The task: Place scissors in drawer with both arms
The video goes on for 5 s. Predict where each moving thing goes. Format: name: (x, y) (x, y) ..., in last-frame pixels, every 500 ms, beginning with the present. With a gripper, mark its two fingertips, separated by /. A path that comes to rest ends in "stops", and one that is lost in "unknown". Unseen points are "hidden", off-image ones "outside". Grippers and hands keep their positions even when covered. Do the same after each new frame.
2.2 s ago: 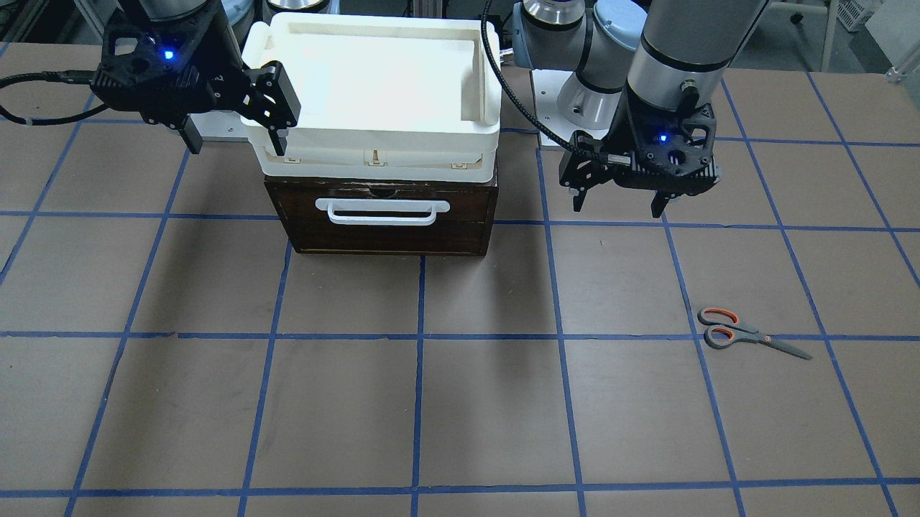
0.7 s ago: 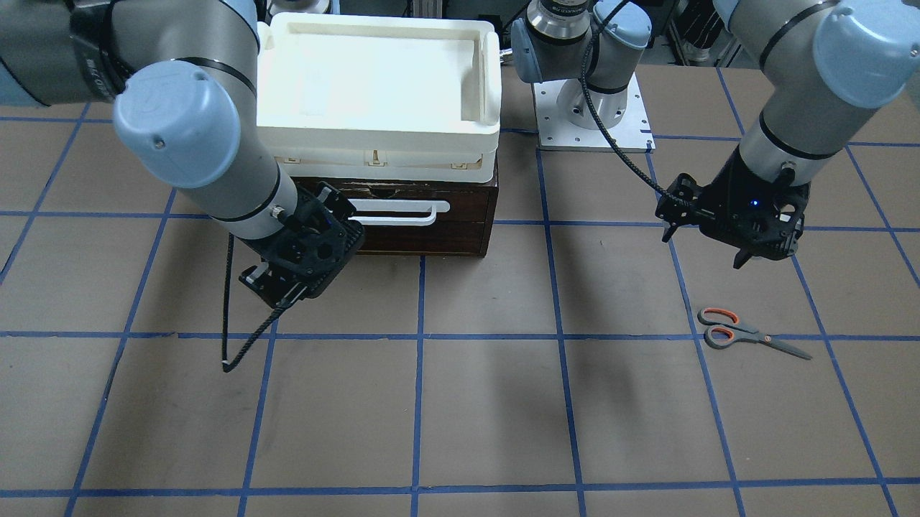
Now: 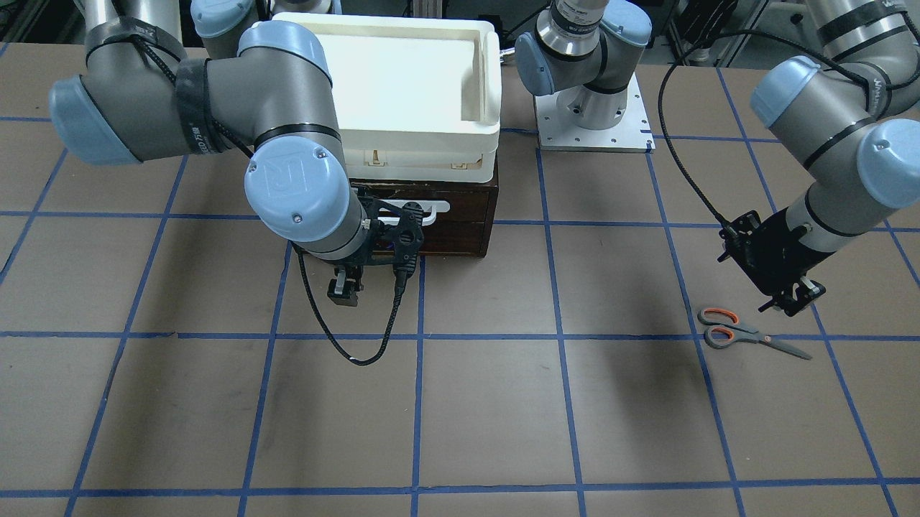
wooden drawer with white handle: (382, 195) (382, 195) (382, 195) (382, 195) (382, 195) (382, 195) (382, 199) (382, 206) (382, 216) (381, 227) (379, 238)
robot's left gripper: (759, 306)/(722, 261) (768, 321)/(754, 272) (775, 340)/(769, 293) (766, 349)/(760, 304) (752, 351)/(746, 308) (743, 348)/(739, 310) (741, 342)/(739, 318) (744, 339)/(743, 323) (748, 340)/(747, 324) (758, 348)/(757, 332) (764, 349)/(763, 333)
robot's right gripper: (367, 226)/(357, 284) (376, 221)/(373, 279) (370, 221)/(369, 276) (370, 216)/(369, 271) (369, 213)/(368, 267) (368, 213)/(367, 266) (369, 225)/(370, 272) (370, 242)/(369, 289) (366, 261)/(365, 310) (366, 285)/(364, 335) (369, 307)/(367, 358)

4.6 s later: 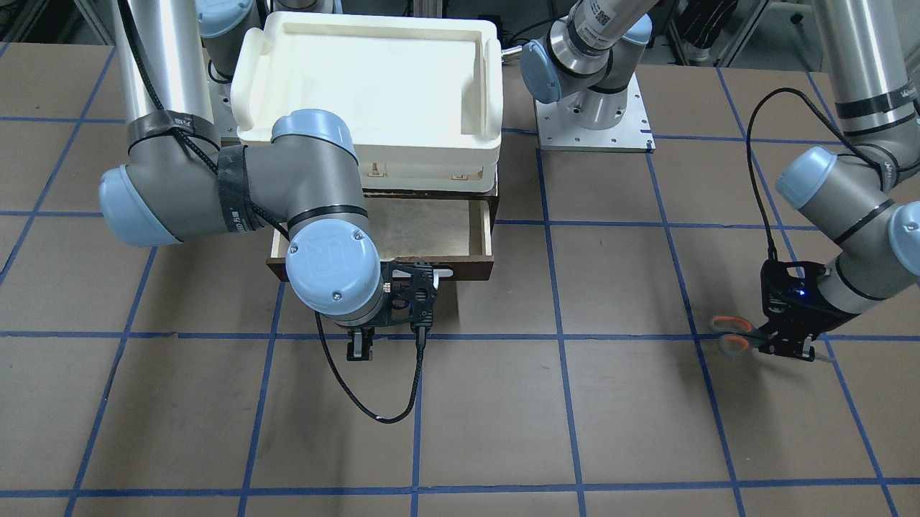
orange-handled scissors: (759, 339) (753, 331) (747, 323) (728, 310) (696, 293) (633, 276) (549, 259) (480, 248) (443, 246) (407, 244) (391, 245)
wooden drawer with white handle: (381, 228) (379, 239) (376, 250) stops
robot's left gripper: (760, 350)/(759, 333) (764, 349)/(763, 332) (759, 340)/(757, 322) (750, 325)/(749, 306) (707, 307)/(707, 288) (640, 284)/(640, 264) (550, 266)/(550, 246) (478, 253)/(477, 234) (422, 244)/(422, 225) (399, 246)/(399, 229) (394, 250)/(392, 232)
robot's right gripper: (367, 289)/(365, 338) (369, 310)/(367, 361) (359, 326)/(355, 381) (356, 334)/(351, 390) (357, 336)/(349, 399) (344, 310)/(325, 377) (273, 205)/(216, 256) (267, 136)/(187, 156) (269, 123)/(189, 130) (268, 123)/(188, 128) (268, 117)/(189, 117)

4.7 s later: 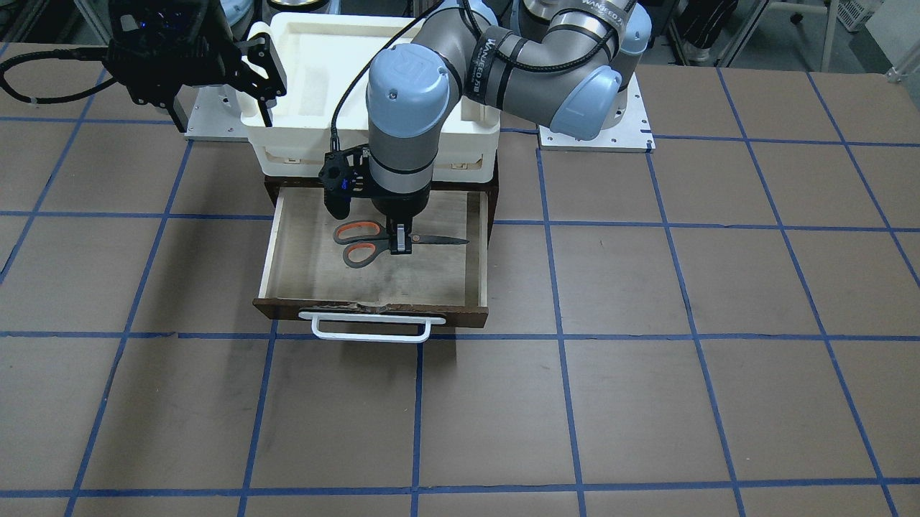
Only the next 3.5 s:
robot's left gripper: (396, 248)/(395, 230) (393, 250)/(392, 233) (397, 259)/(394, 214) (476, 267)/(456, 216) (622, 222)/(564, 180) (663, 180)/(590, 163) (670, 176)/(599, 163) (669, 177)/(599, 167)

